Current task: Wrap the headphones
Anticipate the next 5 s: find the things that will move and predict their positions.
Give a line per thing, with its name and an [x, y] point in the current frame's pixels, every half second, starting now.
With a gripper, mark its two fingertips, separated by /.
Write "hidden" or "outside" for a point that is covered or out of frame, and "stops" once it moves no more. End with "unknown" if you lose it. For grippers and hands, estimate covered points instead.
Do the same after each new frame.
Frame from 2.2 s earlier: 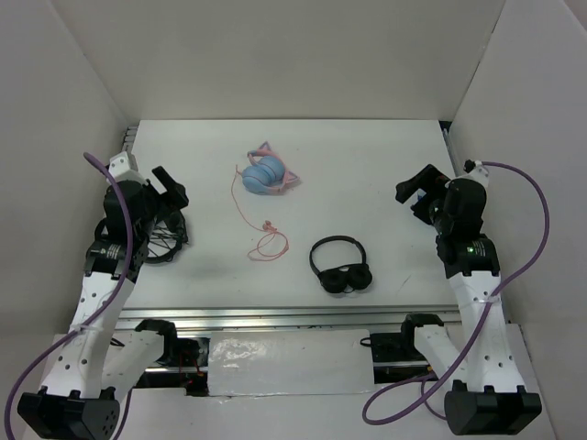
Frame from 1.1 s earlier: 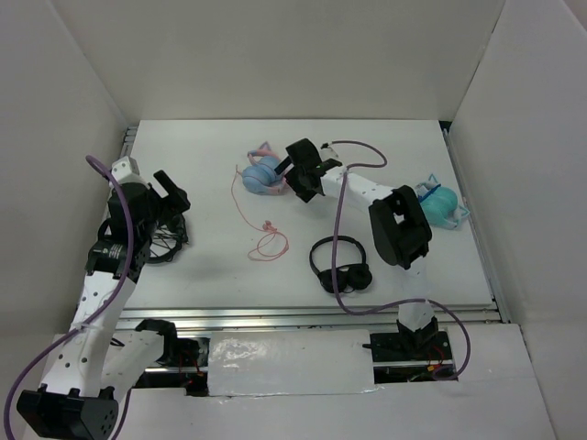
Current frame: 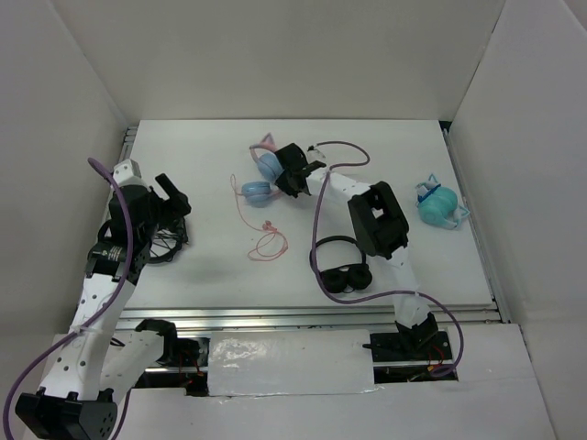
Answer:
pink and blue cat-ear headphones: [269, 171] [276, 182] [280, 205] [278, 225] [275, 220] [268, 215] [255, 210] [249, 206] [239, 203] [232, 200] [233, 192]
robot's left gripper: [156, 210]/[185, 196] [187, 198]/[215, 193] [218, 184]/[243, 192] [245, 194]/[261, 204] [253, 203]/[260, 206] [236, 200]/[243, 202] [221, 199]/[228, 200] [220, 198]/[227, 199] [218, 199]/[225, 198] stops
robot's right gripper: [283, 188]/[283, 188] [302, 165]/[304, 165] [302, 187]/[304, 185] [292, 202]/[293, 200] [289, 197]/[290, 195] [273, 194]/[286, 184] [287, 199]/[312, 170] [278, 228]/[296, 201] [262, 213]/[277, 204] [240, 213]/[266, 205] [240, 227]/[266, 203]

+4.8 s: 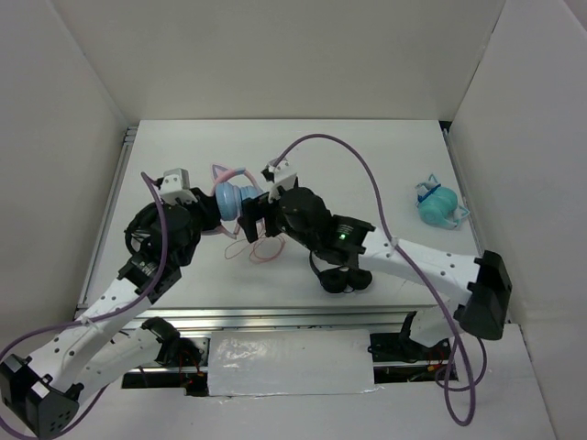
pink and blue cat-ear headphones: [233, 201] [233, 181] [236, 105] [215, 71] [245, 155] [270, 226] [270, 216] [258, 172] [255, 146] [253, 120] [237, 104]
robot's left gripper: [212, 198]/[218, 196] [211, 176]/[218, 175] [217, 89]/[223, 90] [198, 51]/[203, 53] [217, 102]/[220, 106] [271, 213]/[273, 217] [256, 202]/[261, 204] [243, 163]/[249, 164] [246, 133]/[251, 133] [235, 103]/[241, 105] [212, 86]/[219, 88]
robot's right gripper: [239, 219]/[269, 203] [273, 242]/[294, 216] [290, 245]/[306, 216] [243, 248]/[246, 223] [274, 193]/[274, 193] [309, 123]/[309, 123] [318, 151]/[318, 151] [290, 225]/[290, 225] [263, 241]/[271, 226] [247, 227]/[264, 206] [261, 225]/[261, 225]

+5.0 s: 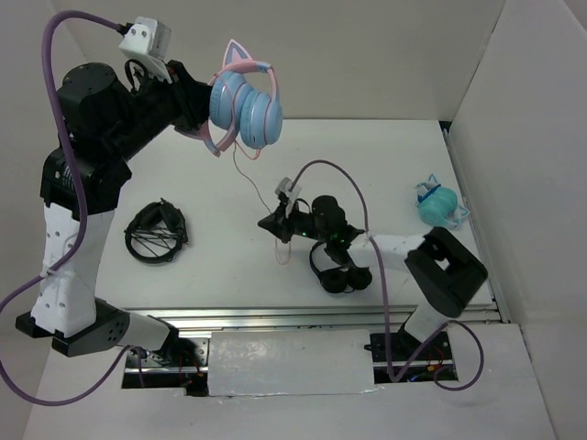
pink and blue cat-ear headphones: [238, 104] [217, 89] [194, 106] [214, 121] [265, 176] [301, 223] [281, 195] [266, 176] [258, 157] [251, 131] [244, 124]
robot's left gripper: [214, 87]/[221, 89] [187, 82]/[194, 82] [164, 103]/[171, 102] [193, 97]/[199, 98] [275, 168]/[278, 172] [292, 206]/[297, 210] [261, 179]/[267, 180] [250, 169]/[255, 170] [236, 150]/[242, 150] [229, 123]/[235, 124] [222, 115]/[228, 115]
robot's right gripper: [258, 222]/[258, 222] [285, 260]/[285, 260] [310, 240]/[310, 240] [308, 223]/[308, 223] [296, 153]/[296, 153] [313, 146]/[313, 146] [297, 177]/[297, 177] [287, 202]/[287, 202] [278, 215]/[279, 212] [268, 227]/[276, 213] [264, 241]/[275, 218]

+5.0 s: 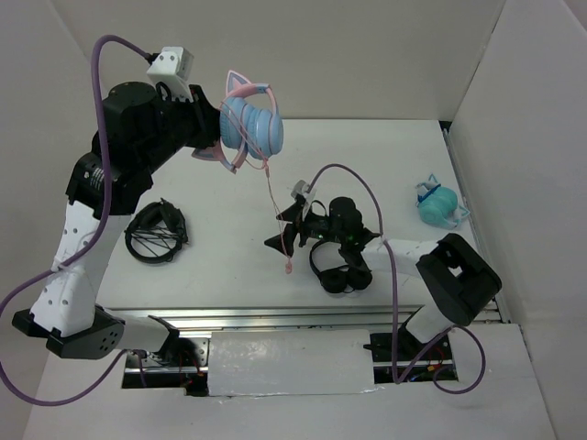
pink and blue cat-ear headphones: [244, 124] [246, 126] [244, 126] [240, 126] [239, 134] [263, 169] [301, 227] [306, 239] [300, 221] [291, 209] [276, 201]
robot's left gripper: [222, 115]/[228, 116] [223, 117]/[230, 117] [222, 116]/[228, 117] [221, 118]/[227, 119] [200, 112]/[206, 112] [253, 150]/[257, 154] [291, 210]/[294, 215] [301, 221]/[304, 226] [293, 207]/[296, 210] [278, 196]/[282, 198] [264, 194]/[268, 195]
robot's right gripper: [264, 241]/[276, 217] [283, 221]/[300, 202] [269, 254]/[277, 228] [269, 241]/[270, 238] [289, 234]/[290, 232] [293, 197]/[294, 195] [314, 175]/[316, 173] [322, 185]/[323, 182] [302, 182]/[304, 181] [282, 205]/[284, 204] [280, 208]/[283, 207]

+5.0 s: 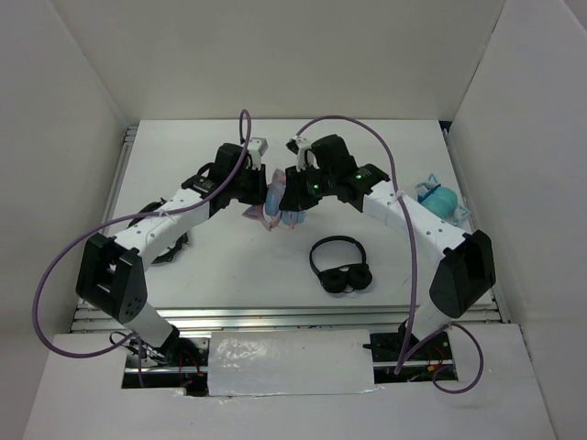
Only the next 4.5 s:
pink and blue cat-ear headphones: [277, 202] [263, 182] [255, 179] [246, 187] [242, 193] [244, 197] [249, 200] stops
robot's left gripper: [264, 194]/[268, 195] [244, 176]/[249, 176] [236, 174]/[241, 174] [226, 187]/[231, 186] [226, 191]/[230, 190] [227, 199]/[232, 198] [222, 200]/[237, 198] [219, 193]/[237, 191] [192, 198]/[221, 191] [150, 211]/[178, 192]
robot's right gripper: [280, 208]/[283, 207] [273, 214]/[279, 211] [271, 222]/[291, 211] [298, 231]/[318, 221] [309, 231]/[329, 225] [310, 230]/[330, 223] [311, 232]/[330, 226] [310, 233]/[329, 227] [315, 226]/[336, 221] [377, 198]/[404, 208]

